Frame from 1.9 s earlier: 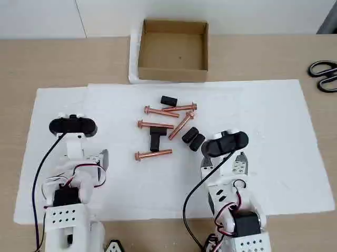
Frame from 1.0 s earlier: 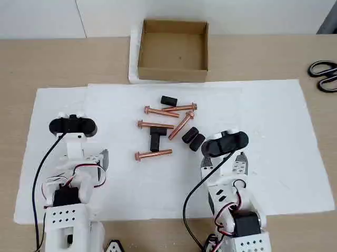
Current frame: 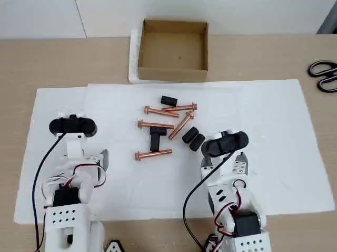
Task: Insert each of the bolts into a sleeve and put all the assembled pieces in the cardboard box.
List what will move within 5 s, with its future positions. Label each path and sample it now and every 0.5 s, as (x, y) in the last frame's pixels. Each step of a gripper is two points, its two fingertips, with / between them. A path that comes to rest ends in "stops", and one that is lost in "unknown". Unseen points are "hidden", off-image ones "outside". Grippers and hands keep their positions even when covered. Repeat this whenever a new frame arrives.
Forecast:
right gripper: (206, 150)/(240, 145) (206, 150)/(240, 145) (206, 150)/(240, 145) (225, 145)/(264, 141) (233, 139)/(275, 135) (226, 131)/(264, 126) (220, 122)/(253, 118) (201, 135)/(227, 130) (200, 138)/(224, 134) (193, 121)/(217, 126) (191, 130)/(214, 135)

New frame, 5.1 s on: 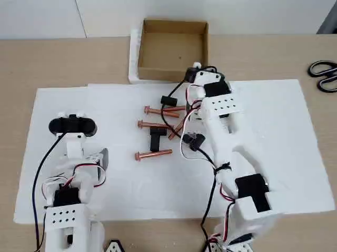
black sleeve: (197, 142) (197, 142) (200, 143) (201, 144) (201, 148) (210, 134) (219, 124) (225, 123) (223, 131) (225, 133) (230, 132)
black sleeve: (190, 135) hidden hidden hidden hidden (193, 129) stops
left gripper: (79, 153)/(105, 150) (79, 153)/(105, 150) (79, 153)/(105, 150) (79, 153)/(105, 150) (79, 153)/(105, 150) (79, 153)/(105, 150) (79, 153)/(105, 150) (77, 150)/(104, 147) (68, 135)/(95, 132) (76, 129)/(103, 127) (102, 133)/(128, 131)
right gripper: (190, 131)/(213, 137) (185, 140)/(207, 144) (193, 140)/(212, 144) (195, 139)/(209, 142) (195, 142)/(207, 144) (204, 128)/(216, 129) (214, 119)/(226, 119) (219, 119)/(231, 118) (216, 127)/(229, 125) (218, 129)/(231, 127) (223, 129)/(236, 127)

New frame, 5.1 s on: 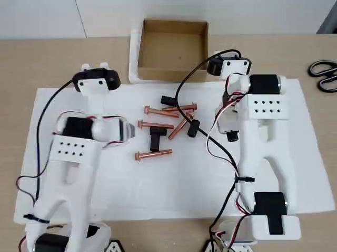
copper bolt: (153, 154) (153, 154) (153, 154) (152, 165) (153, 164) (153, 163) (152, 165) (144, 158) (134, 149) (124, 140) (128, 132)
left gripper: (107, 134)/(133, 131) (125, 148)/(146, 138) (136, 165)/(153, 147) (136, 165)/(153, 149) (136, 163)/(151, 149) (139, 161)/(150, 150) (142, 162)/(147, 156) (136, 154)/(141, 150) (128, 144)/(134, 142) (120, 133)/(127, 133) (124, 126)/(131, 126)
right gripper: (224, 129)/(237, 127) (224, 129)/(237, 127) (224, 129)/(237, 127) (224, 129)/(236, 127) (224, 129)/(236, 127) (224, 129)/(236, 127) (224, 129)/(236, 127) (227, 128)/(240, 126) (231, 126)/(244, 124) (234, 125)/(249, 122) (234, 127)/(249, 124)

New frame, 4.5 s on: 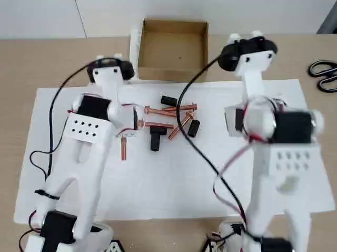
black sleeve: hidden hidden hidden (242, 131) (212, 130) (195, 129) (185, 136) (183, 140) stops
copper bolt: (124, 140) (128, 132) (131, 125) (135, 118) (153, 106) (147, 71) (160, 93) (178, 97) (181, 105) (178, 107) (175, 105)
left gripper: (120, 133)/(127, 133) (124, 126)/(131, 126) (128, 118)/(135, 118) (132, 110)/(139, 110) (149, 96)/(157, 96) (142, 67)/(153, 68) (155, 90)/(165, 90) (173, 93)/(183, 93) (177, 101)/(187, 103) (173, 103)/(183, 105) (169, 100)/(180, 102)
right gripper: (234, 125)/(249, 122) (234, 127)/(249, 124) (234, 129)/(249, 126) (234, 131)/(250, 128) (204, 131)/(219, 127) (188, 131)/(201, 126) (177, 138)/(191, 133) (175, 142)/(188, 137) stops

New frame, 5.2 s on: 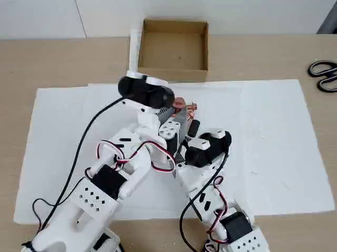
black sleeve: (181, 142) (181, 142) (181, 142) hidden hidden hidden (180, 143) (193, 134) hidden hidden hidden
copper bolt: (178, 112) (179, 114) (179, 118) (178, 127) (179, 133) hidden (179, 139) (192, 130) hidden hidden hidden
left gripper: (173, 108)/(184, 110) (174, 110)/(185, 112) (174, 114)/(185, 117) (172, 123)/(183, 126) (172, 129)/(185, 132) (167, 126)/(188, 133) (131, 114)/(157, 118) (76, 127)/(102, 120) (66, 132)/(91, 123) (67, 132)/(92, 125) (67, 133)/(92, 126)
right gripper: (173, 144)/(187, 139) (173, 144)/(187, 139) (173, 144)/(187, 139) (173, 144)/(186, 139) (173, 144)/(187, 139) (173, 144)/(187, 139) (172, 143)/(186, 139) (186, 134)/(200, 129) (191, 100)/(204, 96) (193, 61)/(205, 59) (193, 46)/(206, 44)

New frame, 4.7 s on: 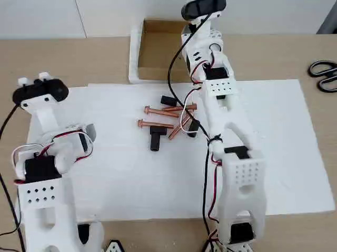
black sleeve: (193, 129) (193, 129) (193, 129) (193, 129) (193, 129) (193, 129) (193, 129) (193, 129) (193, 129) (196, 129) (205, 127)
left gripper: (67, 132)/(92, 125) (67, 133)/(93, 126) (68, 134)/(93, 127) (68, 135)/(94, 129) (69, 138)/(95, 132) (70, 141)/(95, 135) (70, 142)/(96, 137) stops
right gripper: (194, 46)/(205, 44) (192, 45)/(207, 44) (191, 45)/(208, 43) (191, 53)/(211, 52) (193, 72)/(214, 74) (195, 92)/(218, 97) (191, 112)/(213, 118) (185, 123)/(205, 128) (184, 125)/(203, 130) (190, 125)/(203, 128) (199, 122)/(211, 125)

